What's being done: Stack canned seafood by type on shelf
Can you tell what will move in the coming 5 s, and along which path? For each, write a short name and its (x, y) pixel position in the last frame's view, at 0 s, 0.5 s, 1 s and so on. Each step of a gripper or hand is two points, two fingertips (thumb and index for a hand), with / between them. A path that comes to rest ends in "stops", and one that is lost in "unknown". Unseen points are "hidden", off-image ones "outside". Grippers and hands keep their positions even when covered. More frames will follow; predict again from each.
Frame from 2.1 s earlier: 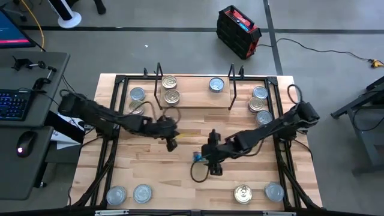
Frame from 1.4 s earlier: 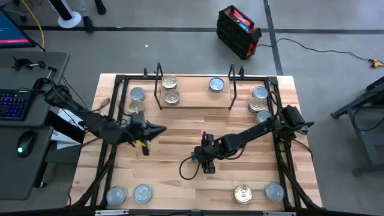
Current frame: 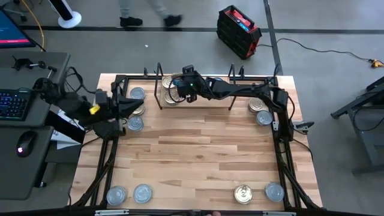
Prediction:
seafood can with colorful label: (178, 82) (173, 83) (171, 82) (170, 80) (168, 79) (168, 79) (168, 79) (168, 79) (168, 79) (168, 79) hidden
hand on the right: (208, 215)/(215, 212) (182, 214)/(184, 207) (183, 214)/(184, 206) (184, 214)/(184, 205) (185, 214)/(184, 205) outside outside (187, 208)/(194, 202) (185, 209)/(192, 204) (182, 210)/(190, 205) (181, 210)/(189, 206)
robot's left gripper: (144, 100)/(144, 100) (158, 96)/(158, 96) (157, 96)/(157, 96) (157, 96)/(157, 96) (157, 96)/(157, 96) (153, 75)/(153, 75) (163, 78)/(163, 78) (169, 82)/(169, 82) (169, 75)/(169, 75) (168, 81)/(168, 81) (167, 80)/(167, 80)
robot's right gripper: (181, 83)/(180, 78) (175, 85)/(173, 79) (172, 84)/(171, 75) (172, 87)/(171, 77) (171, 86)/(171, 76) (174, 67)/(177, 61) (177, 69)/(180, 62) (176, 65)/(176, 65) (175, 66)/(175, 66) stops

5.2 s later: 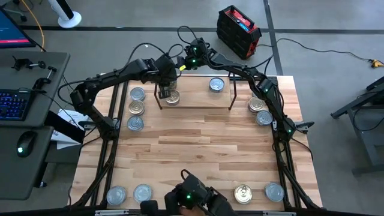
hand on the right: (180, 210)/(189, 206) (179, 211)/(188, 206) (179, 211)/(188, 206) (179, 211)/(188, 206) (182, 212)/(190, 208) (185, 213)/(193, 209) (185, 213)/(193, 208) (183, 210)/(192, 206) (180, 208)/(190, 203) (180, 212)/(189, 208) (187, 214)/(195, 210)
robot's right gripper: (174, 67)/(174, 67) (173, 72)/(173, 72) (172, 73)/(172, 73) (171, 71)/(171, 71) (169, 72)/(169, 72) (168, 71)/(168, 71) (168, 73)/(168, 73) (170, 64)/(170, 64) (173, 67)/(173, 67) (171, 71)/(171, 71) (169, 74)/(169, 74)

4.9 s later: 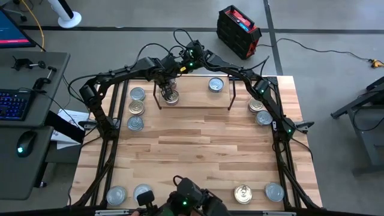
seafood can with colorful label: hidden (174, 80) (184, 78) (190, 76) (190, 76) (190, 76) hidden hidden hidden (197, 114) (197, 114)
hand on the right: (187, 214)/(194, 210) (188, 215)/(196, 211) (188, 215)/(196, 211) (188, 214)/(196, 209) (189, 209)/(197, 203) (197, 208)/(197, 202) outside outside outside outside outside
robot's left gripper: (165, 83)/(165, 83) (168, 81)/(168, 81) (168, 81)/(168, 81) (167, 81)/(167, 81) (167, 79)/(167, 79) (184, 79)/(184, 79) (176, 102)/(176, 102) (136, 98)/(136, 98) (129, 96)/(129, 96) (150, 109)/(150, 109) (181, 125)/(181, 125)
robot's right gripper: (170, 73)/(170, 73) (169, 73)/(169, 73) (169, 75)/(169, 75) (169, 75)/(169, 75) (180, 67)/(180, 67) (188, 72)/(188, 72) (192, 78)/(192, 78) (193, 101)/(193, 101) (195, 128)/(195, 128) (210, 112)/(210, 112) (204, 103)/(204, 103)

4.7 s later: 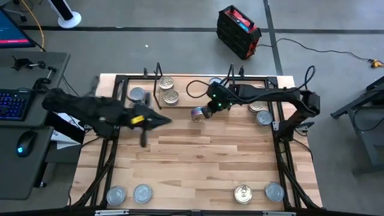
seafood can with colorful label: (197, 114) (197, 114) (195, 115) (192, 120) (191, 122) (191, 121) (193, 120) (201, 118) (205, 118) (204, 118) hidden
robot's left gripper: (172, 120)/(172, 120) (179, 129)/(179, 129) (181, 132)/(181, 132) (182, 129)/(182, 129) (187, 128)/(187, 128) (187, 122)/(187, 122) (187, 120)/(187, 120) (195, 126)/(195, 126) (194, 120)/(194, 120) (202, 130)/(202, 130) (203, 126)/(203, 126)
robot's right gripper: (207, 109)/(207, 109) (202, 102)/(202, 102) (199, 107)/(199, 107) (196, 124)/(196, 124) (202, 119)/(202, 119) (198, 117)/(198, 117) (194, 125)/(194, 125) (194, 131)/(194, 131) (201, 121)/(201, 121) (207, 109)/(207, 109) (204, 116)/(204, 116)

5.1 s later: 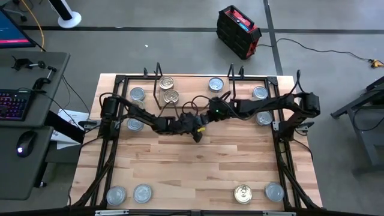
seafood can with colorful label: hidden hidden (206, 131) (206, 131) (205, 136) (198, 144) (195, 143) stops
robot's left gripper: (202, 125)/(202, 125) (191, 134)/(191, 134) (180, 138)/(180, 138) (206, 128)/(206, 128) (201, 136)/(201, 136) (198, 144)/(198, 144) (184, 138)/(184, 138) (179, 140)/(179, 140) (185, 141)/(185, 141) (184, 136)/(184, 136) (188, 142)/(188, 142)
robot's right gripper: (204, 117)/(204, 117) (201, 123)/(201, 123) (218, 133)/(218, 133) (219, 135)/(219, 135) (213, 131)/(213, 131) (210, 139)/(210, 139) (206, 147)/(206, 147) (198, 142)/(198, 142) (201, 141)/(201, 141) (211, 144)/(211, 144) (206, 141)/(206, 141)

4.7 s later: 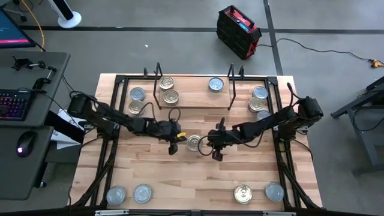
robot's left gripper: (187, 139)/(187, 139) (188, 142)/(188, 142) (187, 145)/(187, 145) (185, 146)/(185, 146) (183, 149)/(183, 149) (185, 146)/(185, 146) (191, 149)/(191, 149) (188, 152)/(188, 152) (172, 141)/(172, 141) (172, 138)/(172, 138) (169, 125)/(169, 125)
robot's right gripper: (207, 145)/(207, 145) (205, 142)/(205, 142) (201, 142)/(201, 142) (197, 140)/(197, 140) (193, 142)/(193, 142) (191, 140)/(191, 140) (202, 134)/(202, 134) (205, 137)/(205, 137) (199, 148)/(201, 141) (200, 151)/(203, 138) (202, 150)/(204, 142)

